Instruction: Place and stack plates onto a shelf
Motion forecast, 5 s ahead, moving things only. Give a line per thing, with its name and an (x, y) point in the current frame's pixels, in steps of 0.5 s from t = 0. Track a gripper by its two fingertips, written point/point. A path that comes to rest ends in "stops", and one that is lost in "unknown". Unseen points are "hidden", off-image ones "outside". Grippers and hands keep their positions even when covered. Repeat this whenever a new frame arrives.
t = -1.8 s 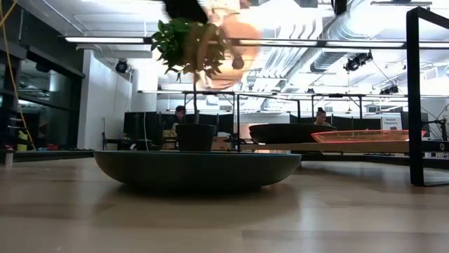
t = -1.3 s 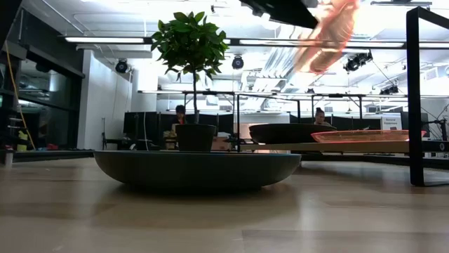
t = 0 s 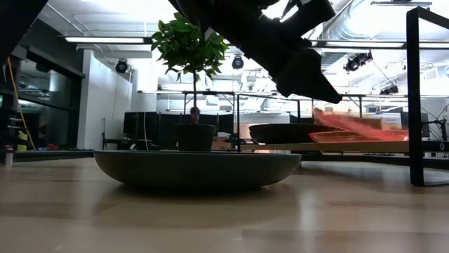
translucent pink plate: (359, 126) (368, 134) (367, 134) (367, 134) (367, 134) (364, 125) (363, 129) (366, 134) (377, 134) stops
translucent pink plate: (367, 136) (367, 136) (367, 136) (367, 136) (367, 136) (365, 127) (364, 131) (366, 136) (377, 136) stops
robot's left gripper: (338, 97)/(340, 100) (314, 91)/(319, 94) (254, 22)/(257, 11) outside outside outside outside outside stops
robot's right gripper: outside outside outside outside/(260, 12) (244, 116)/(257, 130) (256, 153)/(271, 162) (257, 149)/(270, 159) (285, 135)/(295, 141) (274, 121)/(284, 129) (244, 133)/(254, 143) (255, 156)/(264, 164)

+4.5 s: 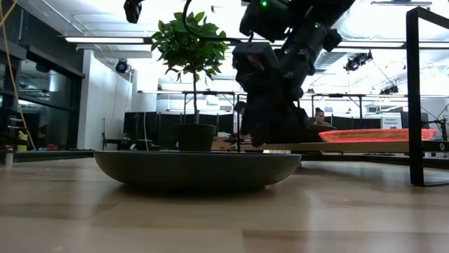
dark green plate: (198, 169) (198, 169) (190, 168) (178, 159) (181, 154) (197, 166) (195, 168) (195, 168) (196, 168) (196, 150) (189, 56)
robot's right gripper: (244, 133)/(254, 143) (255, 156)/(264, 164) (256, 157)/(257, 158) (228, 127)/(228, 127) (221, 76)/(221, 76) (227, 78)/(227, 78) (247, 112)/(256, 123) (252, 149)/(264, 156) (258, 165)/(270, 173) (258, 162)/(259, 163) (226, 114)/(226, 114)

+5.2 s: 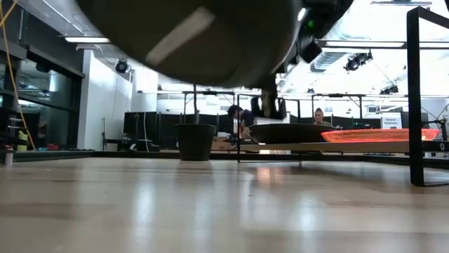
dark green plate: (187, 18) (275, 51) (311, 97) (296, 110) (294, 118) (291, 126) stops
robot's right gripper: (224, 85)/(224, 85) (292, 68)/(292, 68) (337, 83)/(337, 83) (324, 97)/(324, 97) (317, 105)/(317, 105) (315, 104)/(318, 105) (319, 93)/(329, 97) (318, 64)/(325, 75) (300, 10)/(301, 30) (290, 26)/(293, 45) (285, 43)/(290, 61)

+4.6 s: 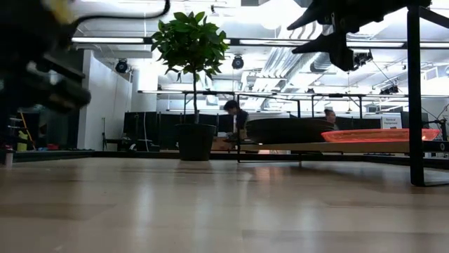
translucent pink plate: hidden hidden hidden hidden (83, 46) (271, 50) (329, 74) (354, 104) (379, 134) stops
robot's left gripper: outside outside outside outside (118, 17)/(118, 17) (253, 61)/(253, 61) (317, 77)/(317, 77) (330, 95)/(330, 95) (329, 98)/(335, 93) (305, 66)/(313, 56) outside
robot's right gripper: (288, 31)/(292, 50) (285, 43)/(290, 61) (285, 43)/(290, 61) (285, 43)/(290, 61) (277, 8)/(279, 30) outside outside outside outside outside outside

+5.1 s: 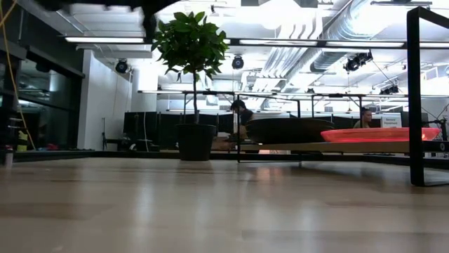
robot's left gripper: outside (138, 10)/(138, 10) (117, 21)/(117, 21) (115, 25)/(115, 25) (115, 27)/(115, 27) (115, 27)/(115, 27) (116, 31)/(116, 31) stops
robot's right gripper: outside outside outside outside outside (373, 3)/(373, 3) (360, 30)/(360, 30) (365, 36)/(365, 37) (365, 41)/(365, 41) stops

